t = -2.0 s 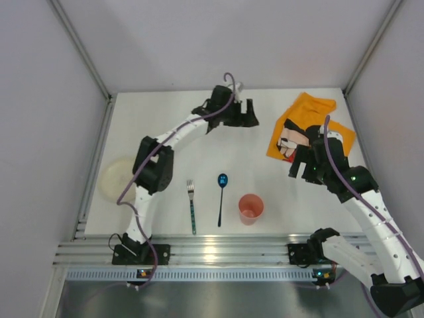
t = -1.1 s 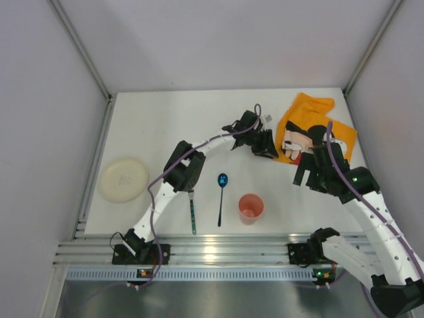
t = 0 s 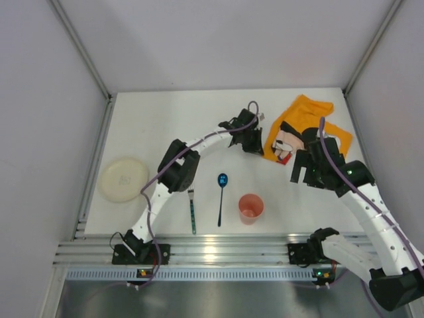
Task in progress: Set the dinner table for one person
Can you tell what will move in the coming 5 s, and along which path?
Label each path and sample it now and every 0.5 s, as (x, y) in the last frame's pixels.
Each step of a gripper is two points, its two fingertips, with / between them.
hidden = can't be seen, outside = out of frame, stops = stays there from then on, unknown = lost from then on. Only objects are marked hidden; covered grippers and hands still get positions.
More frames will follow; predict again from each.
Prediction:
orange Mickey Mouse placemat: (307, 133) (268, 145) (255, 148) (256, 148) (256, 148) (256, 148) (256, 142) (241, 133) (232, 138) (235, 99) (229, 91)
robot's left gripper: (262, 154)/(262, 154) (218, 149)/(218, 149) (207, 153)/(207, 153) (211, 149)/(211, 149) (211, 152)/(211, 152) (212, 153)/(212, 153) (213, 146)/(213, 146) (182, 137)/(182, 137) (158, 140)/(158, 140) (162, 73)/(162, 73) (158, 109)/(158, 109)
robot's right gripper: (295, 177)/(322, 182) (283, 172)/(308, 176) (275, 181)/(299, 186) (275, 192)/(294, 204) (269, 179)/(281, 196) (264, 170)/(272, 188) (263, 166)/(266, 173) (291, 137)/(291, 137) (289, 158)/(289, 158) (284, 63)/(284, 63) (283, 103)/(283, 104)

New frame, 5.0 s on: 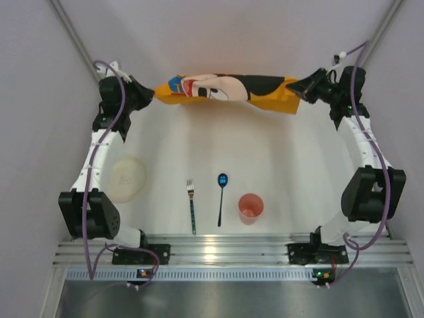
orange Mickey Mouse placemat: (229, 91) (229, 136) (227, 141) stops
robot's left gripper: (153, 92)/(153, 92) (163, 156)/(163, 156) (146, 157)/(163, 145) (156, 137)/(172, 125) (169, 129)/(183, 119) (170, 133)/(183, 123) (169, 134)/(183, 124) (167, 134)/(181, 125) (161, 143)/(179, 133) (137, 160)/(157, 151) (141, 174)/(155, 171)
robot's right gripper: (287, 87)/(287, 87) (274, 168)/(275, 170) (282, 153)/(291, 160) (285, 140)/(294, 147) (289, 122)/(297, 129) (283, 122)/(289, 127) (275, 106)/(275, 106) (269, 96)/(286, 105) (257, 128)/(276, 135) (251, 155)/(271, 157) (259, 164)/(280, 165)

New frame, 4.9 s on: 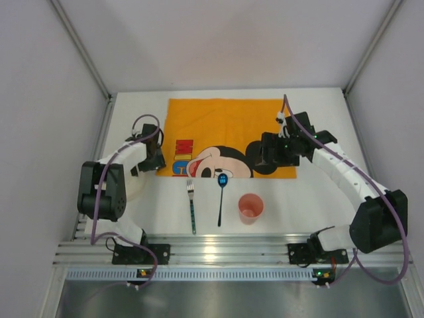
orange Mickey Mouse placemat: (227, 138) (219, 142) stops
cream plate: (123, 180) (121, 180) (137, 170) (190, 146) (218, 138) stops
pink cup: (250, 209) (250, 209) (250, 209) (250, 209) (250, 209) (250, 209) (250, 209) (251, 208) (253, 202) (265, 129) (264, 114)
robot's left gripper: (138, 175)/(157, 170) (140, 173)/(146, 171) (138, 164)/(138, 164) (203, 110)/(203, 110) (240, 139)/(240, 139) (224, 140)/(242, 145) (210, 131)/(231, 134) (169, 129)/(191, 126) (157, 142)/(179, 140) (155, 142)/(177, 138) (158, 147)/(180, 142)
robot's right gripper: (257, 163)/(278, 165) (261, 165)/(282, 166) (261, 165)/(283, 167) (263, 169)/(285, 170) (266, 173)/(288, 174) (266, 174)/(289, 175) (261, 176)/(282, 172) (255, 204)/(272, 200) (265, 197)/(265, 197) (276, 110)/(277, 110) (274, 116)/(274, 116)

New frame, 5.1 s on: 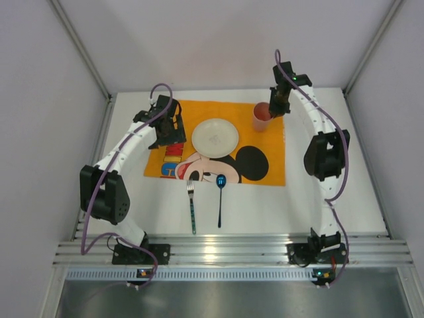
blue spoon: (221, 199) (221, 199) (221, 199) (221, 199) (221, 199) (216, 200) (213, 199) (227, 189) (260, 164) (254, 158) (253, 160)
robot's left gripper: (158, 147)/(180, 143) (159, 151)/(181, 146) (160, 152)/(181, 147) (150, 161)/(171, 155) (139, 171)/(162, 163) (138, 172)/(161, 166) (137, 172)/(160, 167) (137, 172)/(160, 167) (144, 174)/(166, 169) (146, 175)/(168, 169) (148, 176)/(170, 171)
robot's right gripper: (273, 117)/(273, 117) (260, 115)/(279, 118) (244, 125)/(268, 124) (229, 190)/(246, 188) (211, 194)/(223, 192) (212, 195)/(216, 194) (212, 195)/(212, 195) (229, 190)/(229, 190) (263, 154)/(264, 154) (254, 152)/(254, 152) (252, 151)/(257, 152)

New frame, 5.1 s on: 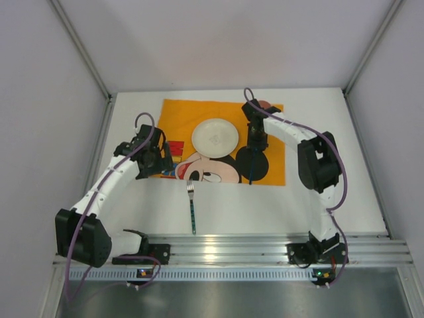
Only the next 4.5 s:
fork with green handle: (191, 206) (191, 206) (191, 201) (188, 185) (173, 140) (173, 145) stops
robot's left gripper: (148, 176)/(170, 171) (173, 200)/(194, 198) (187, 207)/(192, 207) (189, 177)/(190, 177) (175, 132)/(176, 132) (174, 145)/(175, 145) (171, 146)/(174, 146) (158, 139)/(177, 138) (149, 147)/(172, 144) (142, 146)/(165, 142)
robot's right gripper: (252, 151)/(257, 152) (257, 134)/(265, 134) (267, 146)/(276, 146) (279, 144)/(287, 144) (290, 149)/(299, 150) (294, 151)/(303, 152) (290, 148)/(305, 150) (284, 137)/(311, 139) (290, 166)/(313, 171) (285, 169)/(306, 174)

